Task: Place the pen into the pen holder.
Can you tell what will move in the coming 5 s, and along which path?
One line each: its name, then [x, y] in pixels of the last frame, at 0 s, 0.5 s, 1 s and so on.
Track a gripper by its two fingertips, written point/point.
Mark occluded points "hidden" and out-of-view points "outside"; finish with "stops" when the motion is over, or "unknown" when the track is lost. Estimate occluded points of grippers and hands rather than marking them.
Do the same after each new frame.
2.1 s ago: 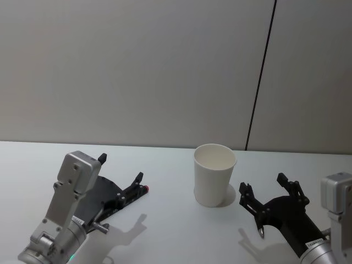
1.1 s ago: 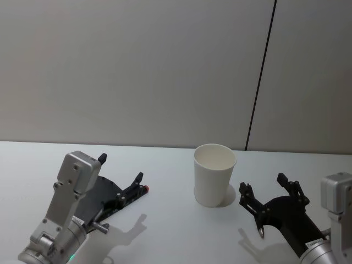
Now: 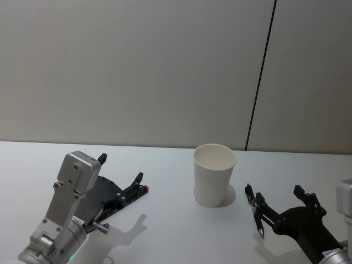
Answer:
black ballpoint pen: [255, 210] [255, 210] [255, 210] [255, 210] [255, 210] [255, 210] [255, 210] [255, 210] [256, 210] [257, 206] [259, 194]
right gripper: [259, 194]/[297, 186] [260, 193]/[298, 189] [248, 190]/[287, 190] [240, 194]/[278, 193] [239, 194]/[276, 193] [238, 194]/[275, 194] [239, 196]/[274, 196] [242, 197]/[271, 198] [249, 198]/[264, 198] [254, 193]/[261, 194] [255, 182]/[262, 182]

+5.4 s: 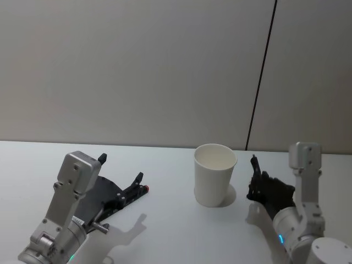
black ballpoint pen: [260, 184] [267, 153] [270, 119] [257, 115] [241, 117] [224, 120] [217, 134] [212, 151] [209, 162] stops
right gripper: [256, 173]/[263, 172] [264, 142]/[272, 141] [266, 111]/[275, 108] [252, 107]/[261, 103] [236, 110]/[244, 106] [219, 114]/[227, 108] [212, 116]/[223, 111] [209, 118]/[222, 113] [208, 119]/[227, 114] [214, 118]/[239, 113] [221, 119]/[252, 114]

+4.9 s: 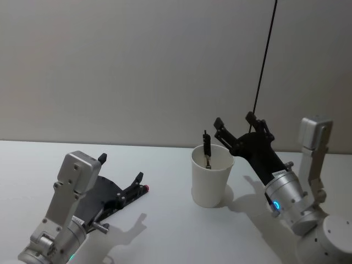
left gripper: [105, 155]/[141, 173] [105, 155]/[141, 173] [105, 155]/[141, 173] [105, 155]/[141, 173] [105, 155]/[141, 173] [105, 155]/[142, 174] [101, 160]/[136, 180] [93, 170]/[126, 191] [90, 182]/[119, 204] [90, 189]/[116, 212] [90, 194]/[115, 216]
right gripper: [218, 118]/[249, 113] [232, 120]/[265, 118] [237, 142]/[271, 138] [241, 165]/[276, 158] [242, 181]/[280, 172] [243, 184]/[280, 174] stops

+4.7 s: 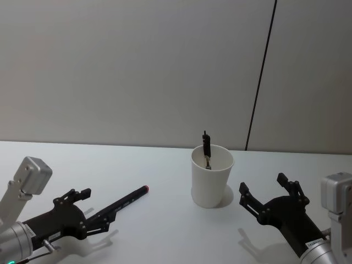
black marker with red ends: [117, 206] [117, 206] [117, 206] [117, 206] [117, 206] [117, 206] [117, 206] [117, 206] [119, 197] [124, 174] [149, 156]
left gripper: [90, 191]/[115, 214] [90, 196]/[114, 217] [91, 200]/[114, 220] [91, 201]/[114, 220] [92, 202]/[112, 218] [94, 203]/[112, 217] [99, 206]/[110, 215] [101, 207]/[108, 214] [104, 200]/[109, 206] [108, 178]/[114, 185] [129, 162]/[136, 171]

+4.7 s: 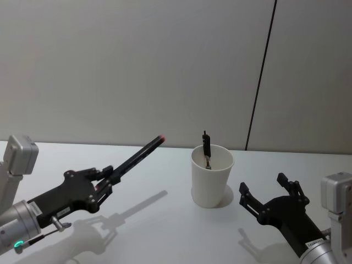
black marker with red ends: [130, 163] [162, 152] [195, 157] [207, 161] [210, 160] stops
left gripper: [112, 168]/[119, 177] [140, 157]/[147, 167] [172, 161]/[178, 172] [185, 164]/[190, 175] [189, 162]/[194, 173] stops
right gripper: [243, 184]/[280, 174] [243, 184]/[280, 174] [243, 184]/[280, 174] [243, 184]/[280, 174] [243, 184]/[280, 174] [243, 184]/[280, 174] [245, 185]/[278, 177] [247, 187]/[276, 180] [245, 179]/[267, 180] [236, 169]/[250, 174] [227, 158]/[235, 164]

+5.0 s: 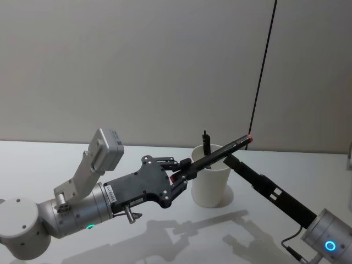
black marker with red ends: [212, 159] [212, 159] [212, 159] [212, 159] [212, 158] [212, 157] [212, 157] [212, 157] [215, 155] [231, 142] [251, 126]
left gripper: [191, 161]/[196, 172] [191, 161]/[196, 172] [191, 161]/[196, 172] [191, 161]/[196, 172] [191, 161]/[196, 172] [191, 161]/[196, 172] [191, 161]/[196, 172] [187, 155]/[201, 178] [185, 151]/[205, 183] stops
right gripper: [227, 158]/[235, 164] [229, 147]/[234, 157] [225, 142]/[231, 155] [226, 138]/[232, 152] [226, 139]/[231, 151] [226, 140]/[230, 150] [226, 141]/[229, 148] [226, 141]/[230, 148] [229, 139]/[232, 147] [244, 127]/[248, 134] [261, 113]/[266, 119]

